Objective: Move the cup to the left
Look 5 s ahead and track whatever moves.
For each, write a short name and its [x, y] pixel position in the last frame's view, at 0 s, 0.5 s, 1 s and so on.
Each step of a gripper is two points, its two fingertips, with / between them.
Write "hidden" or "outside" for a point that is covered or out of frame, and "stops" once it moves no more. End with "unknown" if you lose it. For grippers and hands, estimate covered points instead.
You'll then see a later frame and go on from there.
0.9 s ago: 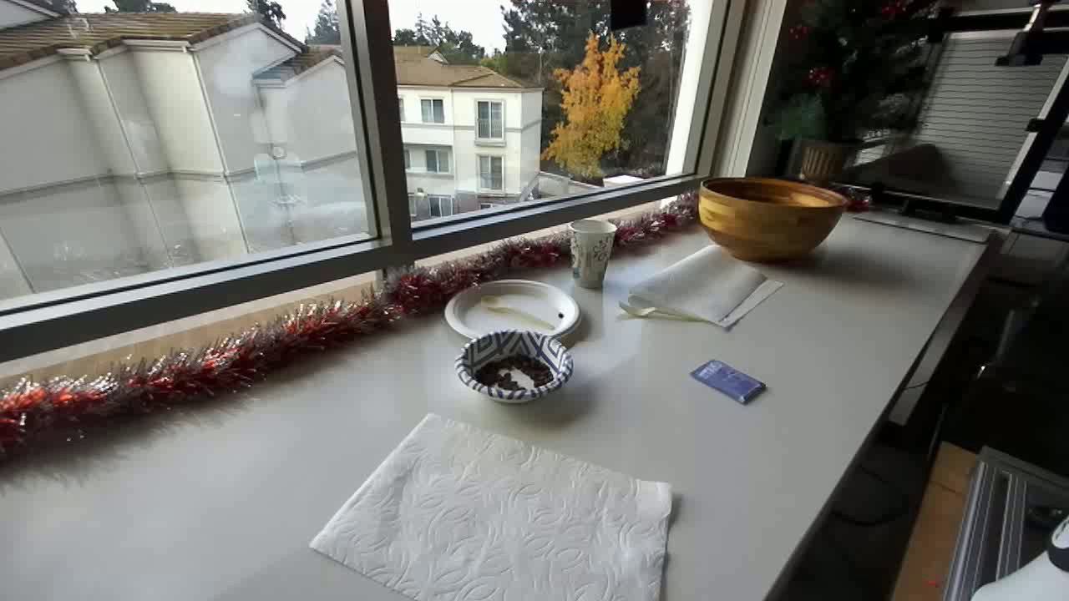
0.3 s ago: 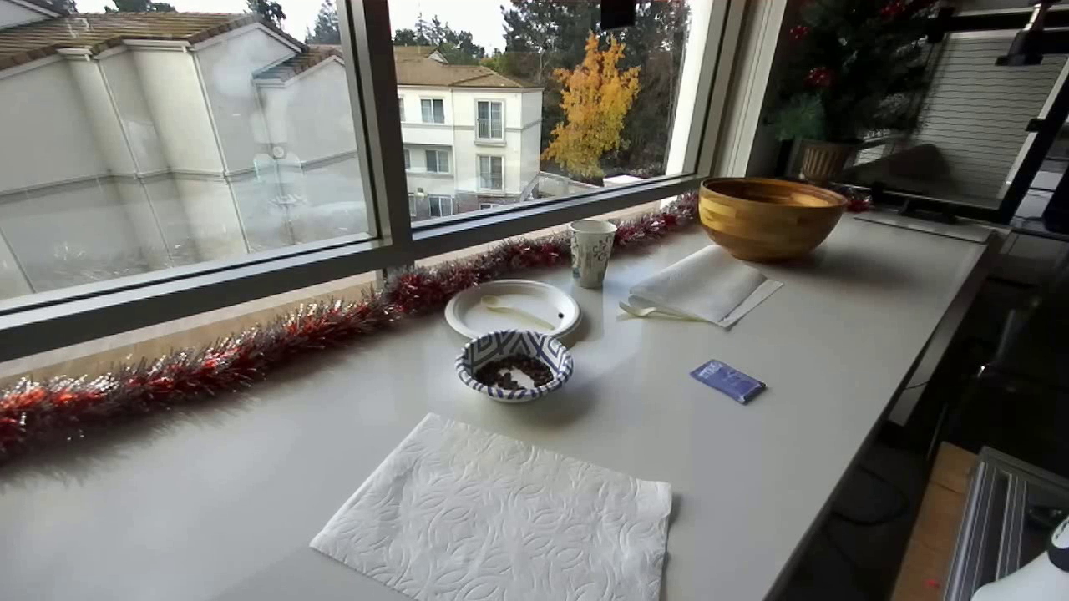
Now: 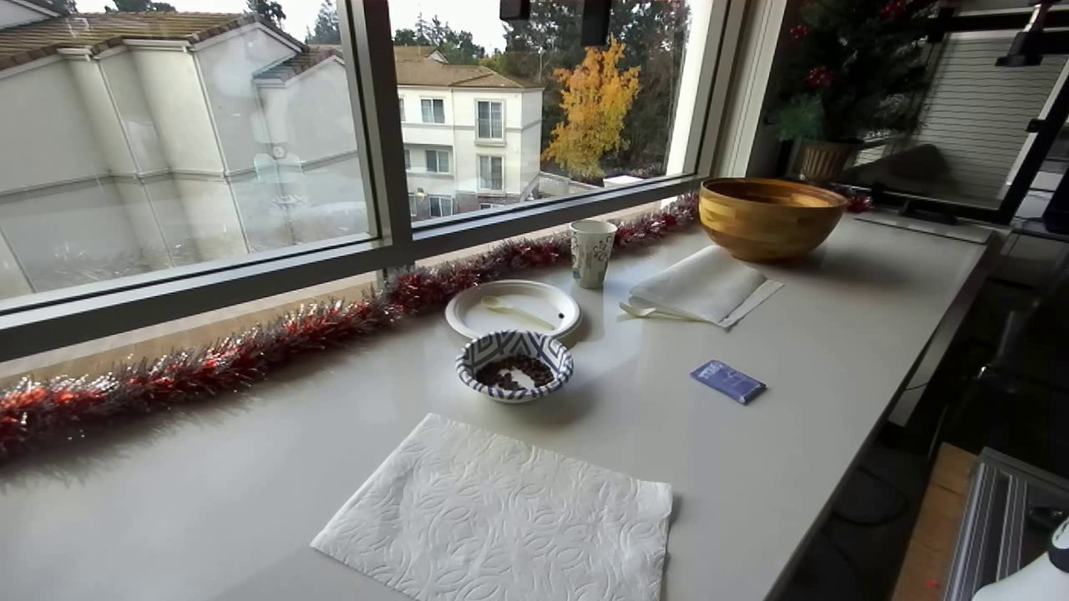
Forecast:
patterned paper cup: [591, 254] [591, 254] [591, 254] [591, 254] [591, 254] [591, 254] [591, 254] [591, 254] [589, 254] [589, 246] [576, 186]
gripper: [592, 47]/[520, 27] [635, 128]/[575, 120] [652, 169]/[598, 163] [634, 185]/[583, 180] [626, 215]/[577, 212] [618, 225]/[571, 221] [599, 211]/[554, 209] [586, 224]/[544, 224] [576, 239]/[556, 240] [576, 237]/[573, 237] [573, 162]/[571, 162]

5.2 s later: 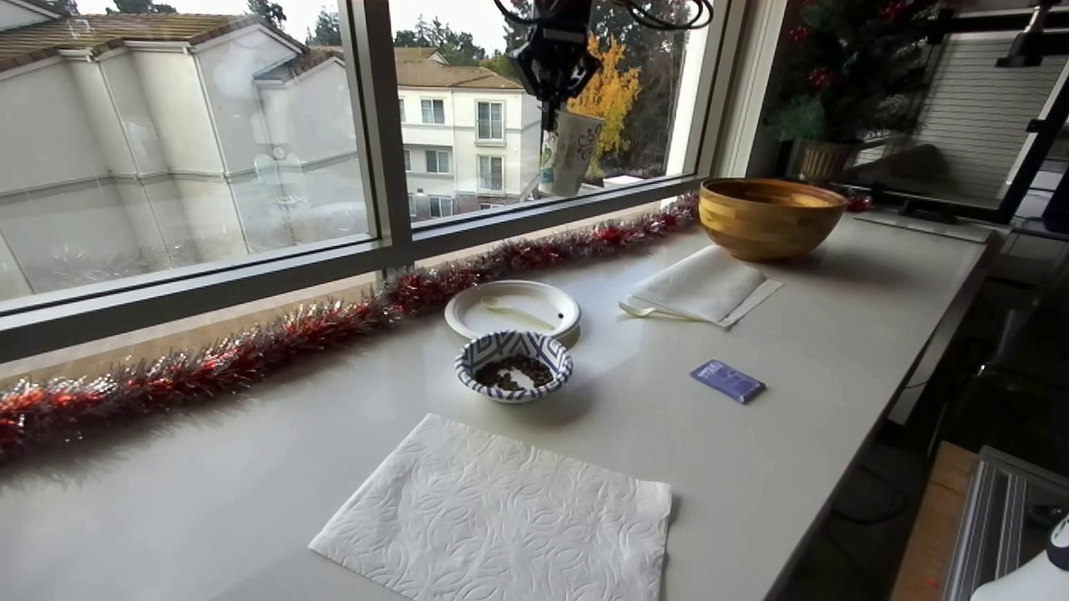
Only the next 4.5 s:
patterned paper cup: [568, 152] [443, 113] [384, 116] [350, 178] [312, 276] [283, 334] [284, 374] [276, 381] stops
gripper: [551, 128]/[550, 128] [421, 80]/[419, 80] [345, 82]/[342, 82] [305, 137]/[301, 138] [275, 262]/[271, 264] [250, 324]/[247, 326] [256, 366]/[253, 368] [264, 308]/[216, 338] [284, 146]/[174, 162] [451, 87]/[360, 81]

